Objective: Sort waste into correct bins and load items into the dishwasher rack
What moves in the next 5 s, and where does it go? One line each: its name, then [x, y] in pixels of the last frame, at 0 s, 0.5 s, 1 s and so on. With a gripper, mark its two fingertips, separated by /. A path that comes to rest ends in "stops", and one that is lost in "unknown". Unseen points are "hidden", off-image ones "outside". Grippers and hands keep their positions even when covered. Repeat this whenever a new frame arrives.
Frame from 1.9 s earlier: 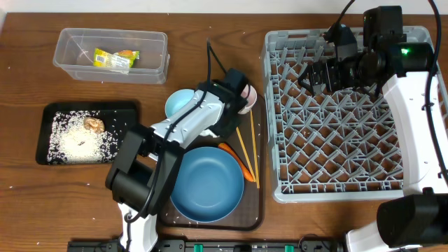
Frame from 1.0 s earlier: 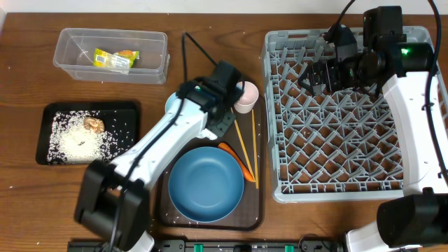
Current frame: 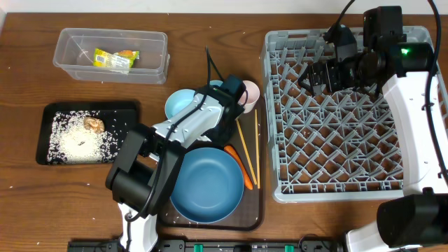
crumpled white napkin: [209, 132] hidden hidden hidden [150, 61] [150, 60] [150, 60] [150, 59] [150, 59] [150, 59] hidden
light blue cup: [216, 95] [216, 95] [216, 95] [216, 95] [216, 95] [216, 95] [216, 95] hidden hidden hidden [216, 83]
left gripper: [215, 137]/[209, 132] [212, 127]/[207, 123] [192, 83]/[187, 80] [143, 47]/[137, 46] [158, 65]/[150, 62] [186, 85]/[174, 76] [214, 104]/[198, 91] [224, 112]/[208, 96] [222, 112]/[208, 95] [219, 103]/[205, 86] [222, 95]/[210, 78]
right gripper: [308, 94]/[299, 80] [308, 94]/[299, 80] [308, 94]/[299, 80] [308, 94]/[299, 81] [307, 95]/[298, 83] [307, 95]/[298, 83] [307, 95]/[298, 83] [307, 95]/[298, 83] [307, 95]/[298, 83] [307, 95]/[298, 83] [289, 86]/[285, 78]

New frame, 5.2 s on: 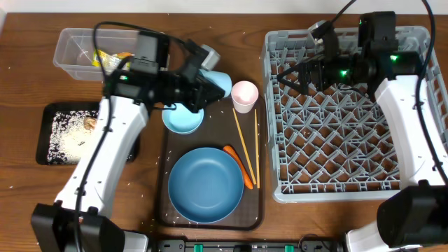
light blue cup: [216, 83] [216, 81] [217, 80] [217, 78] [217, 74] [216, 70] [216, 69] [214, 69] [212, 67] [213, 65] [214, 62]
left gripper: [225, 93]/[214, 75] [225, 91]/[216, 75] [226, 89]/[219, 74] [226, 87]/[221, 74] [225, 84]/[220, 71] [225, 81]/[219, 68] [224, 80]/[218, 67] [223, 78]/[216, 65] [221, 75]/[214, 62] [222, 73]/[214, 61] [223, 71]/[215, 59]
right gripper: [279, 80]/[278, 75] [259, 80]/[261, 70] [239, 79]/[243, 65] [223, 78]/[229, 62] [221, 72]/[227, 63] [219, 67]/[225, 64] [217, 64]/[224, 64] stops

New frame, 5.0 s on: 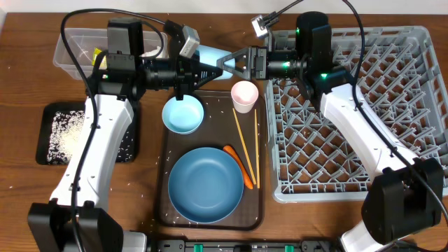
light blue cup: [214, 62] [214, 61] [212, 60] [207, 59] [208, 60] [209, 61] [213, 63] [218, 65] [222, 69] [229, 71] [244, 73]
left gripper: [223, 71]/[215, 59] [222, 71]/[214, 59] [221, 71]/[213, 58] [221, 73]/[211, 59] [223, 74]/[213, 59] [225, 75]/[215, 59] [226, 74]/[217, 59] [226, 73]/[219, 60] [226, 73]/[220, 61] [226, 73]/[221, 61] [227, 74]/[224, 63]
right gripper: [217, 62]/[222, 62] [210, 59]/[216, 60] [209, 59]/[214, 60] [207, 60]/[213, 61] [211, 62]/[217, 62] [214, 63]/[220, 64] [219, 66]/[225, 66] [224, 71]/[229, 70] [227, 77]/[233, 74] [234, 81]/[240, 77] [248, 81]/[254, 77]

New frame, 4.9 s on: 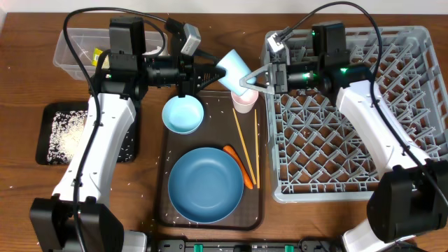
light blue cup: [235, 73] [273, 73] [314, 65] [329, 58] [317, 71] [316, 77] [313, 82] [311, 80] [292, 86] [289, 84] [289, 85]
left gripper: [226, 73]/[222, 61] [228, 76]/[225, 66] [224, 82]/[219, 73] [218, 89]/[212, 82] [214, 91]/[209, 86] stops
right gripper: [240, 82]/[246, 78] [275, 79]/[280, 75] [312, 70]/[316, 66] [323, 64]/[328, 60] [311, 76]/[316, 72] [307, 83]/[313, 79] [305, 86]/[310, 82] [305, 84]/[311, 80] [310, 87]/[313, 81] [305, 81]/[306, 75] [297, 73]/[296, 68]

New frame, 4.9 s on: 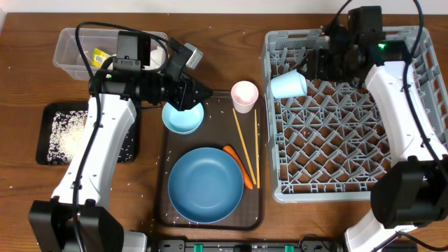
light blue cup: [288, 85] [291, 84] [290, 85] [288, 85] [289, 85] [290, 84] [289, 84] [289, 83] [289, 81] [292, 79] [298, 70]
right gripper: [299, 73]/[298, 67] [291, 76]/[290, 71] [292, 75]/[290, 69] [295, 72]/[293, 67] [291, 77]/[291, 71] [292, 77]/[293, 72] [305, 71]/[306, 66] [307, 69]/[309, 64] [285, 77]/[290, 72] [291, 76]/[296, 72] [301, 68]/[306, 66]

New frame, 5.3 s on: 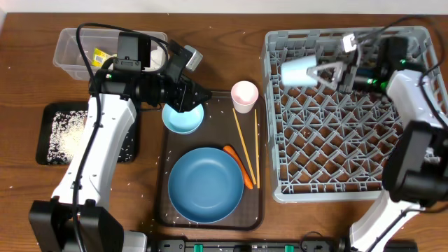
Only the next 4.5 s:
light blue cup: [299, 72] [296, 81] [297, 82] [299, 83] [303, 89] [306, 96] [307, 103] hidden hidden [306, 104]
left gripper: [212, 94]/[208, 89] [212, 94]/[208, 89] [212, 94]/[208, 89] [212, 94]/[208, 89] [212, 94]/[208, 89] [212, 94]/[207, 89] [208, 94]/[204, 90] [198, 96]/[194, 91] [186, 97]/[183, 91] [203, 98]/[199, 91]
right gripper: [307, 71]/[312, 71] [303, 82]/[308, 81] [303, 89]/[308, 87] [303, 95]/[308, 92] [307, 100]/[311, 97] [313, 101]/[317, 97] [300, 93]/[300, 87] [252, 95]/[247, 83] [243, 103]/[239, 90] [276, 83]/[271, 69]

